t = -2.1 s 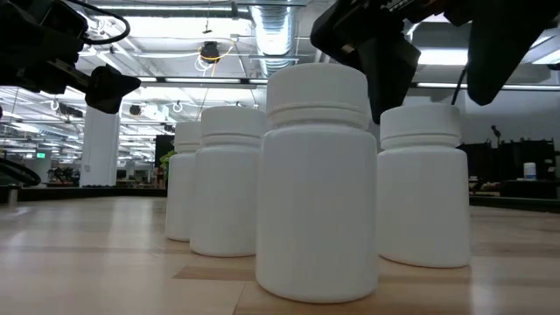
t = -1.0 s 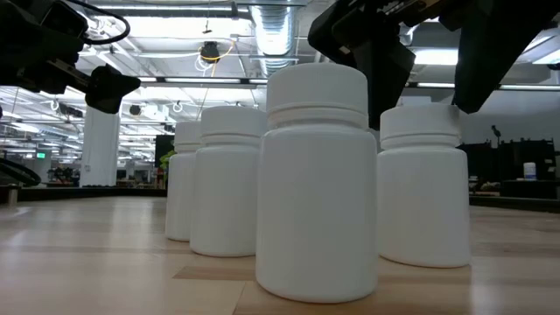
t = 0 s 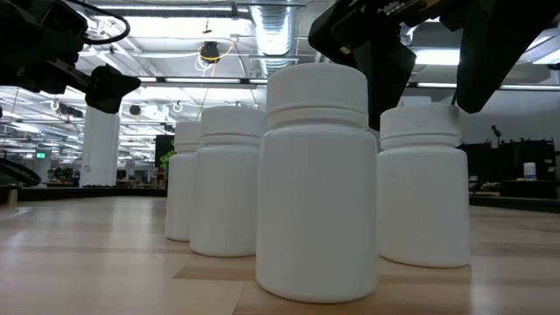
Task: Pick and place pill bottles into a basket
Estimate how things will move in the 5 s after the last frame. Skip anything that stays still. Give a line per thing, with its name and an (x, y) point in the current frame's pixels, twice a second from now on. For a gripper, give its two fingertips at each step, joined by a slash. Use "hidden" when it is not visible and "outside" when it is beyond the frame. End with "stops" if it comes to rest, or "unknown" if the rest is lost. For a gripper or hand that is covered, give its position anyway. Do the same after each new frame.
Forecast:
white pill bottle: (423, 186) (423, 186) (423, 186) (430, 186) (458, 188) (455, 188) (452, 187) (451, 187) (452, 187) (452, 187) (453, 150)
robot's right gripper: (464, 108)/(381, 127) (472, 105)/(385, 126) (471, 106)/(384, 126) (480, 152)/(388, 163) (465, 152)/(376, 163) (484, 163)/(395, 171) (492, 166)/(406, 174) (461, 150)/(407, 159) (462, 150)/(409, 159) (461, 150)/(409, 159) (460, 119)/(409, 133)

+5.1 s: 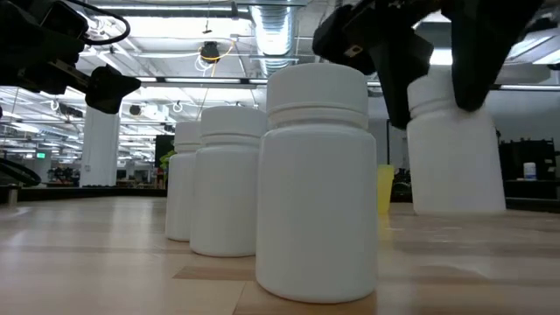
white pill bottle: (453, 144) (397, 68) (332, 57) hidden hidden hidden hidden hidden hidden hidden hidden
robot's right gripper: (456, 110)/(406, 125) (396, 35)/(364, 57) (326, 39)/(313, 55) (311, 81)/(301, 89) (297, 98)/(290, 102) (294, 117)/(286, 120) (286, 134)/(279, 135) (287, 151)/(280, 151) (289, 162)/(281, 161) (290, 167)/(282, 166) (291, 167)/(282, 166)

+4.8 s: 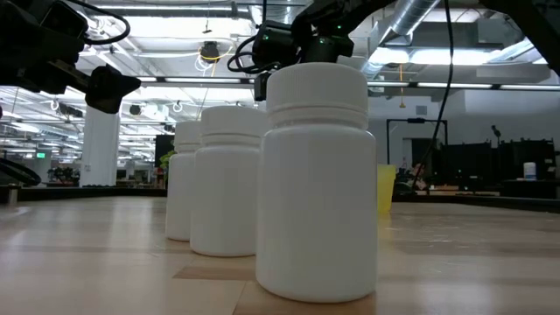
robot's right gripper: (291, 167)/(282, 166) (288, 166)/(279, 165) (288, 166)/(278, 165) (283, 148)/(274, 148) (301, 89)/(298, 97) (365, 41)/(359, 58) (455, 113)/(445, 129) (425, 138)/(409, 153) (404, 147)/(385, 159) (399, 157)/(374, 167) (390, 176)/(367, 182)

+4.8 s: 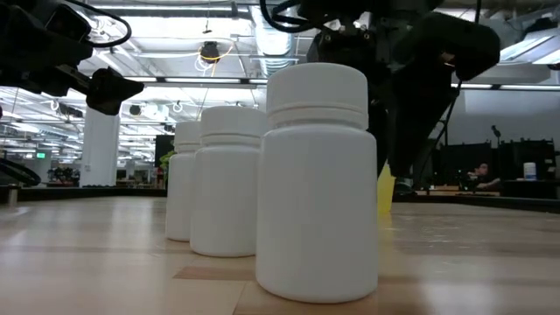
white pill bottle: hidden hidden hidden hidden hidden hidden hidden (368, 145) (371, 115) hidden hidden
robot's right gripper: (395, 175)/(371, 182) (379, 175)/(358, 180) (364, 170)/(345, 176) (351, 165)/(333, 171) (346, 163)/(329, 169) (342, 163)/(329, 168) (348, 163)/(335, 168) (379, 124)/(365, 133) (362, 97)/(355, 104) (345, 103)/(341, 107) (342, 126)/(337, 128)

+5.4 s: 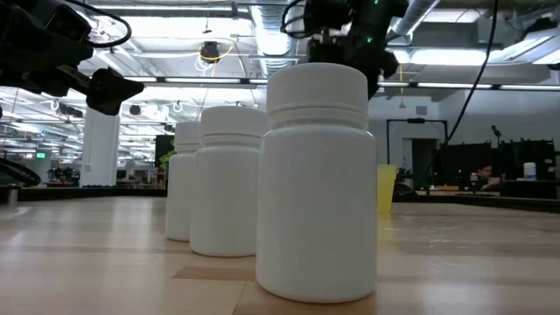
robot's right gripper: (340, 129)/(335, 131) (338, 140)/(333, 142) (347, 150)/(341, 151) (347, 157)/(341, 157) (344, 161)/(337, 161) (344, 161)/(337, 161) (340, 146)/(334, 147) (352, 56)/(342, 68) (396, 123)/(383, 131) (376, 137)/(361, 145) (370, 166)/(351, 169)

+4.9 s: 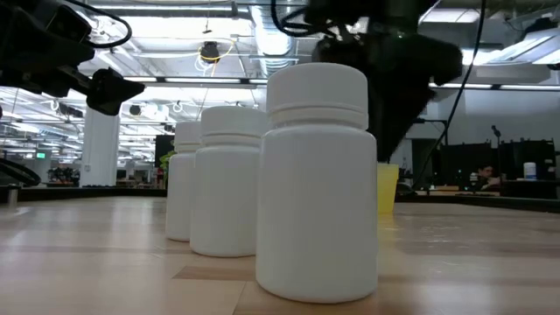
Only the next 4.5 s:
robot's right gripper: (377, 160)/(358, 164) (356, 172)/(338, 172) (332, 164)/(318, 165) (320, 158)/(307, 160) stops

